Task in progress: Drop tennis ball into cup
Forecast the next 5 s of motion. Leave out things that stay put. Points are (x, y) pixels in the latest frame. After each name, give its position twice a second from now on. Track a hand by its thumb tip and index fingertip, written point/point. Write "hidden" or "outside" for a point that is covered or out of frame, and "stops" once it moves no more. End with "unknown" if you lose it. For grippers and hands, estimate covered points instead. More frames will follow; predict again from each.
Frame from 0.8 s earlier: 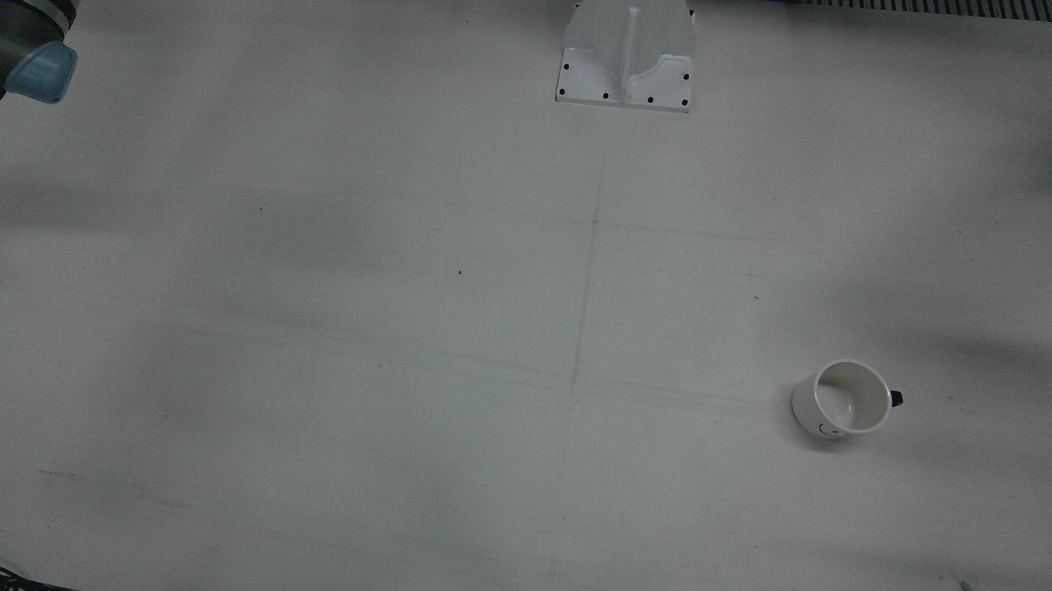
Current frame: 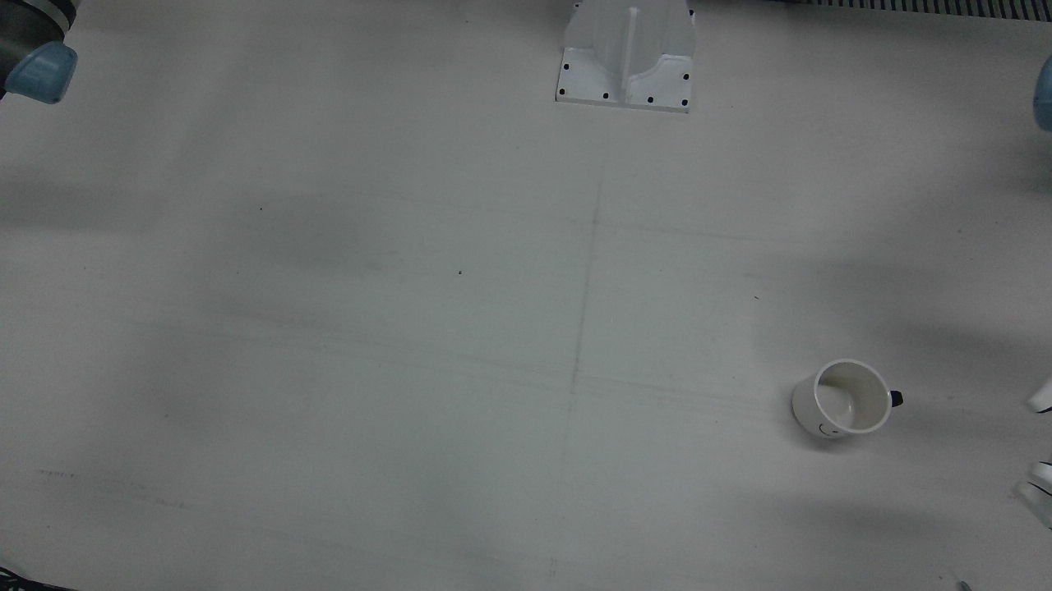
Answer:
yellow tennis ball: hidden hidden hidden (944, 373) (935, 368) (927, 363) (934, 360) (905, 374) (856, 397) (844, 405) (843, 405)
robot hand: (1029, 407)/(1031, 468) (981, 386)/(969, 445) (932, 365)/(907, 422) (891, 345)/(855, 406) (880, 329)/(849, 419) (870, 312)/(845, 433) (882, 290)/(865, 456) (881, 290)/(867, 461) (873, 301)/(857, 456) (879, 309)/(880, 515) (959, 393)/(988, 572)

